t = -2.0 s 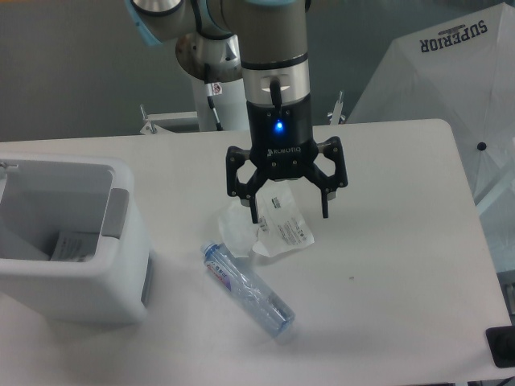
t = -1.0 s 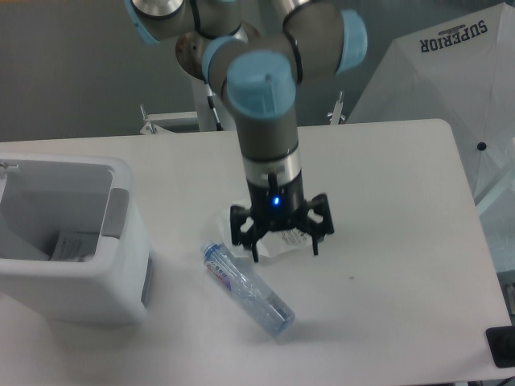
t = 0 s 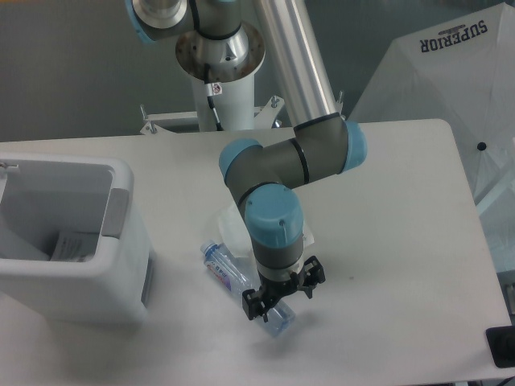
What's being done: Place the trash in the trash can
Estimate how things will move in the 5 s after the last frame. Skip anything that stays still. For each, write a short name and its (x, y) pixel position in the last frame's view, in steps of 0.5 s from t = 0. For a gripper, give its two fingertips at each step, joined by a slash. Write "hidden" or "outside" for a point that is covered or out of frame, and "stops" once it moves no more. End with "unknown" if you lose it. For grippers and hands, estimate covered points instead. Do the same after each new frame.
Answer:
clear plastic bottle: (249, 290) (249, 290) (249, 290) (249, 290) (247, 288) (246, 287) (257, 291) (273, 290) (258, 242) (173, 230) (80, 223)
gripper: (317, 288)/(278, 311) (316, 295)/(280, 320) (313, 298)/(278, 324) (311, 300)/(277, 326) (307, 303)/(278, 323) (299, 305)/(276, 322) (302, 305)/(278, 322) (345, 298)/(312, 320) (340, 224)/(295, 245) (202, 219)/(144, 232) (125, 231)/(69, 239)

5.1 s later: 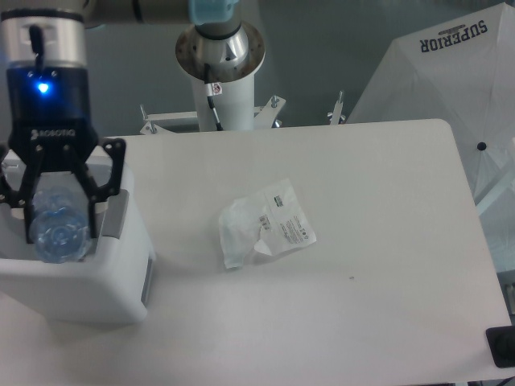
clear plastic bottle: (59, 221) (49, 231) (64, 251) (51, 252) (45, 252) stops
gripper: (117, 236)/(63, 243) (85, 234)/(26, 238) (124, 187)/(47, 194) (312, 174)/(264, 198) (324, 193)/(283, 214) (307, 212)/(269, 231) (293, 222)/(255, 239) (289, 232)/(252, 248) (290, 235)/(261, 248) (283, 240)/(275, 243) (287, 239)/(286, 239)

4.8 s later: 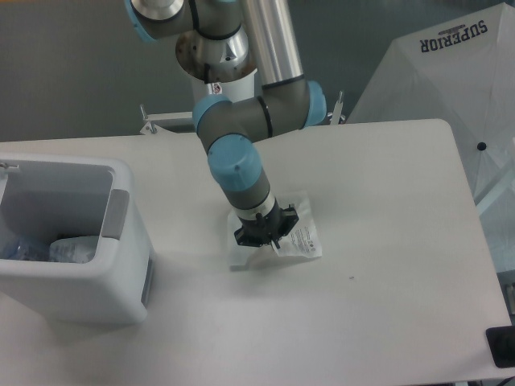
white plastic wrapper: (272, 231) (270, 221) (243, 193) (210, 155) (162, 116) (110, 106) (79, 130) (50, 159) (38, 184) (50, 217) (56, 239)
gripper: (285, 241)/(283, 242) (289, 233)/(288, 234) (275, 208)/(274, 208) (242, 171)/(241, 171) (197, 136)/(196, 136) (138, 133)/(132, 132) (80, 173)/(76, 172) (57, 186)/(53, 186) (61, 203)/(57, 203) (72, 219)/(65, 220) (111, 220)/(58, 227)

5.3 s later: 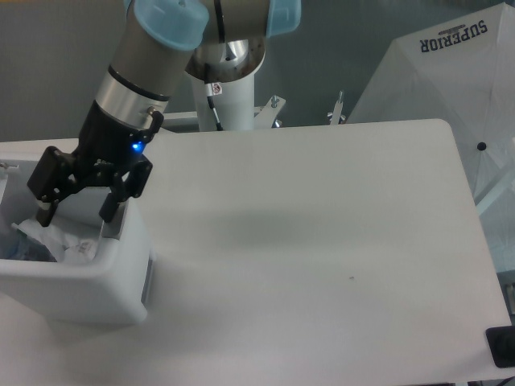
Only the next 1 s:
gripper: (115, 220)/(61, 225) (186, 221)/(131, 221) (306, 208)/(247, 210)

